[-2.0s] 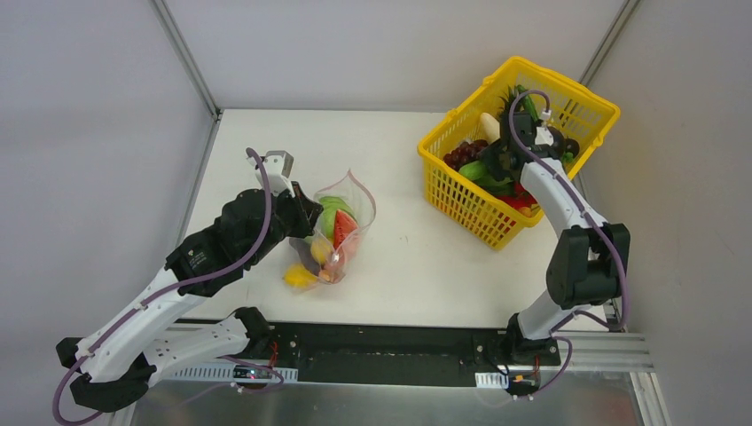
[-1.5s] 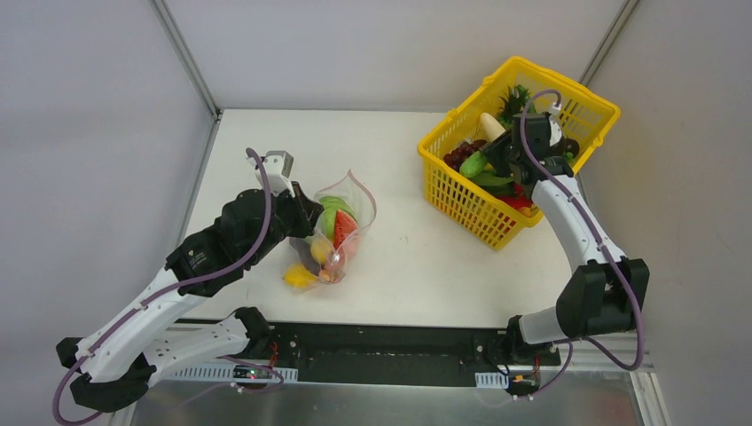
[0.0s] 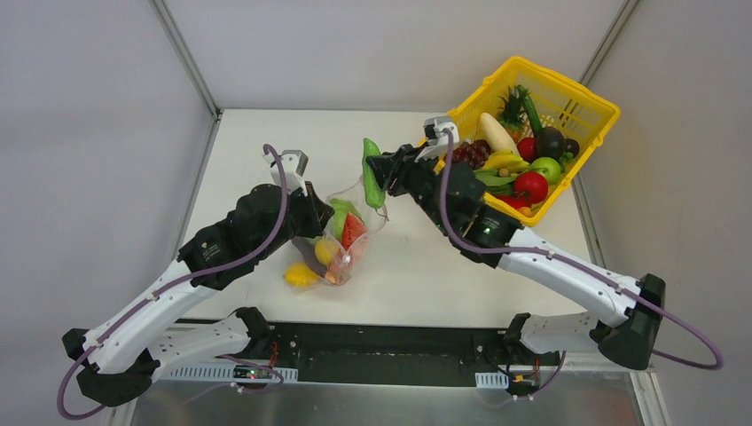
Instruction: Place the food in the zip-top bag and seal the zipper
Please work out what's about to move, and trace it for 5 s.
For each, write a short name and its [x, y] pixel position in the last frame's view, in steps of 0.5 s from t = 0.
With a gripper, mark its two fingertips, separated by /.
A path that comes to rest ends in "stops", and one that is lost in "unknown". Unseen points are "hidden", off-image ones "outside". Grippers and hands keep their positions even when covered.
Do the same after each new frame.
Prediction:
light green cucumber: [374, 174] [358, 182] [348, 228] [342, 248] [342, 247] [343, 247] [341, 249] [341, 251] stops
green cabbage: [343, 218] [341, 217] [337, 215] [330, 213] [329, 213] [330, 213] [328, 215] [330, 216] stops
watermelon slice: [353, 231] [351, 232] [346, 229] [339, 224] [337, 222] [339, 222] [338, 223] [339, 225] stops
robot's left gripper: [332, 207]/[332, 207] [331, 206]/[331, 206] [327, 204]/[327, 204] [317, 202]/[317, 202] [313, 202]/[313, 202] [314, 202]/[314, 202] [311, 204]/[311, 204] [313, 205]/[313, 205] [314, 207]/[314, 207] stops
robot's right gripper: [371, 156]/[381, 154] [360, 160]/[372, 160] [336, 198]/[352, 196] [344, 194]/[366, 186] [397, 151]/[419, 153] [450, 134]/[475, 143] [460, 146]/[485, 157] [462, 129]/[487, 145] [462, 140]/[476, 150] [467, 141]/[468, 141] [465, 145]/[465, 145]

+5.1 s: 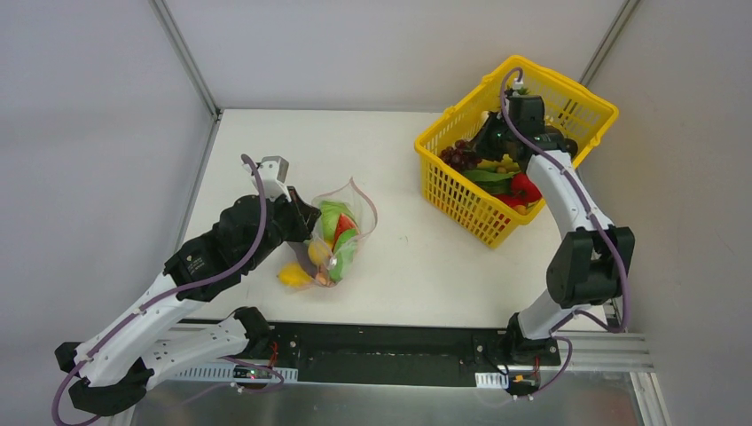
bunch of red grapes: [463, 154] [465, 155] [464, 155] [465, 148] [468, 141] [463, 141] [447, 146] [402, 175] [366, 203] [364, 214] [362, 223]
robot's right gripper: [465, 147]/[465, 147] [467, 130]/[491, 140] [451, 146]/[475, 160] [464, 151]/[464, 152] [478, 136]/[479, 137] [485, 131]/[486, 132] [455, 138]/[456, 139] [392, 176]/[392, 175] [365, 198]/[366, 197] [367, 211]/[368, 210] [367, 221]/[367, 219]

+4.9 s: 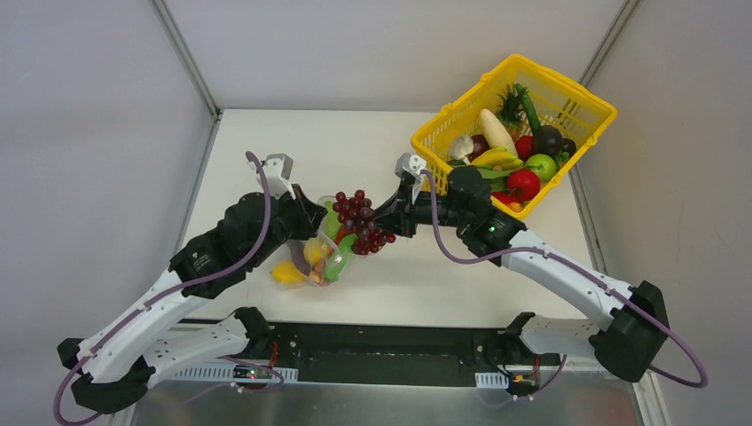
clear zip-top bag: [325, 241] [325, 241] [328, 244] [330, 241] [331, 239] [328, 239] [327, 237] [327, 237] [327, 237] [323, 225] [331, 228]
bunch of red grapes: [362, 222] [363, 227] [364, 231] [358, 226] [350, 224] [343, 228] [340, 230] [340, 229] [340, 229] [325, 219] [330, 222]
yellow lemon: [287, 272] [287, 271] [284, 268] [289, 270] [292, 271] [287, 271] [283, 270] [283, 269] [283, 269] [306, 270] [324, 278]
green cabbage: [335, 220] [336, 221] [340, 222] [339, 218] [337, 215] [332, 215] [328, 216] [328, 215] [328, 215] [326, 206] [330, 200]
watermelon slice: [344, 232] [345, 233] [349, 233] [348, 230] [346, 227] [341, 227] [338, 226] [337, 226] [337, 226] [333, 215] [337, 210]
robot's left gripper: [324, 207]/[324, 207] [327, 207]/[327, 207] [332, 209]/[332, 209] [339, 209]/[339, 209] [332, 206]/[332, 206] [320, 204]/[320, 204] [313, 203]/[313, 203] [313, 203]/[313, 203] [313, 204]/[313, 204] [288, 199]/[288, 199] [306, 200]/[306, 200]
robot's right gripper: [366, 220]/[367, 218] [367, 225]/[368, 223] [368, 227]/[368, 225] [357, 221]/[358, 219] [347, 216]/[349, 214] [333, 220]/[344, 207] [354, 210]/[370, 197] [364, 219]/[375, 214] [371, 222]/[372, 221] [363, 202]/[363, 202] [335, 190]/[335, 190]

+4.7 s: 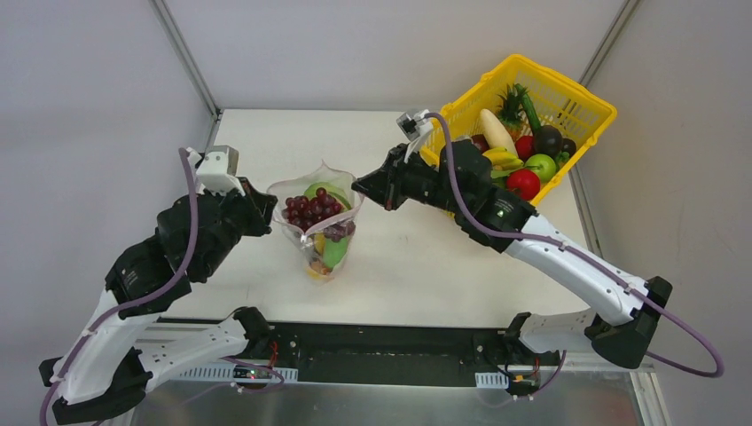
clear zip-top bag: [321, 219] [335, 231] [330, 225] [327, 219] [345, 221] [334, 225] [336, 232] [366, 237] [376, 233] [370, 225] [370, 225]
light green cucumber: [337, 241] [348, 249] [345, 244] [345, 238] [360, 220] [354, 242] [360, 246] [380, 234] [384, 221] [376, 212] [376, 212]
bunch of red grapes: [317, 213] [335, 227] [328, 229] [325, 231] [349, 233] [328, 240] [333, 248] [383, 243] [397, 234] [384, 226] [384, 226]
yellow lemon: [318, 271] [327, 281] [327, 279] [330, 276] [345, 272] [344, 276] [353, 277] [374, 268] [382, 264] stops
green cabbage: [325, 200] [332, 200] [329, 203] [327, 205] [340, 205] [334, 209] [334, 217] [349, 244] [350, 249] [342, 238] [342, 238]
watermelon slice: [331, 208] [339, 210] [336, 208] [335, 206] [341, 204] [337, 213] [340, 221] [364, 229] [368, 225] [358, 213] [359, 213]
robot's left gripper: [274, 194]/[274, 194] [312, 199]/[312, 199] [297, 198]/[297, 198] [298, 196]/[298, 196] [332, 206]/[338, 207] [278, 189]/[315, 192] [254, 186]/[295, 194] [297, 191]/[328, 215] [332, 210]/[353, 242] [325, 201]/[347, 234] [323, 188]/[344, 224]
robot's right gripper: [353, 183]/[353, 183] [338, 198]/[338, 198] [340, 187]/[340, 187] [347, 176]/[347, 176] [341, 174]/[341, 174] [341, 185]/[341, 185] [353, 190]/[353, 190] [372, 190]/[372, 190] [360, 185]/[360, 185] stops

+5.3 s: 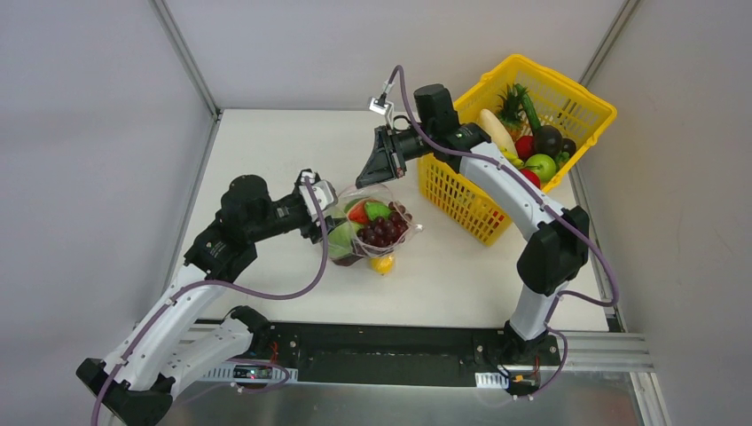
robot's left gripper: [336, 192]/[347, 216] [342, 202]/[342, 202] [341, 203]/[341, 203] [339, 205]/[339, 205] [337, 207]/[337, 207] [337, 208]/[337, 208] [337, 208]/[337, 208] [337, 208]/[337, 208] [337, 208]/[337, 208] [337, 207]/[337, 207] [319, 203]/[319, 203]
robot's right gripper: [356, 185]/[356, 185] [356, 185]/[357, 184] [396, 180]/[405, 165] [416, 237]/[423, 210] [412, 237]/[419, 213] [410, 225]/[414, 213] [410, 228]/[413, 216] [410, 226]/[412, 220] [411, 224]/[412, 221] [412, 223]/[412, 223] [421, 205]/[421, 205]

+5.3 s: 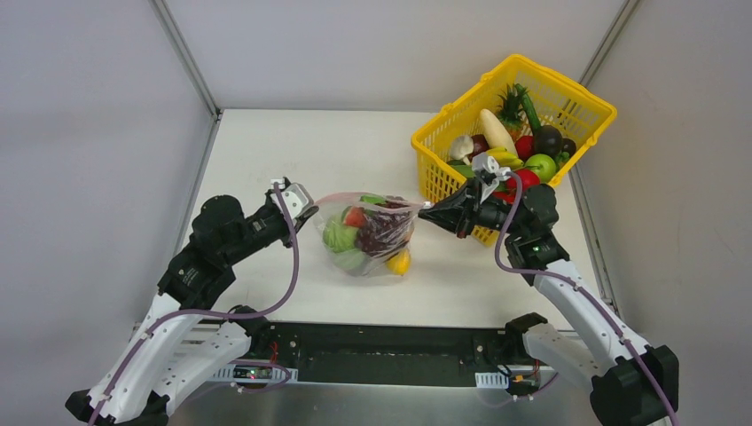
green cabbage: [341, 234] [350, 233] [351, 233] [351, 234] [351, 235] [352, 235] stops
watermelon slice: [354, 218] [367, 216] [369, 215] [369, 217] [370, 218] [370, 218] [371, 216] [371, 219] [370, 222] stops
robot's left gripper: [315, 204]/[315, 204] [308, 187]/[328, 213] [342, 156]/[360, 197] [426, 183]/[428, 217] [434, 193]/[436, 210] [433, 198]/[436, 214] [430, 200]/[432, 210] [431, 207]/[431, 207] [424, 209]/[424, 209] [428, 214]/[428, 215] [427, 214]/[427, 215]

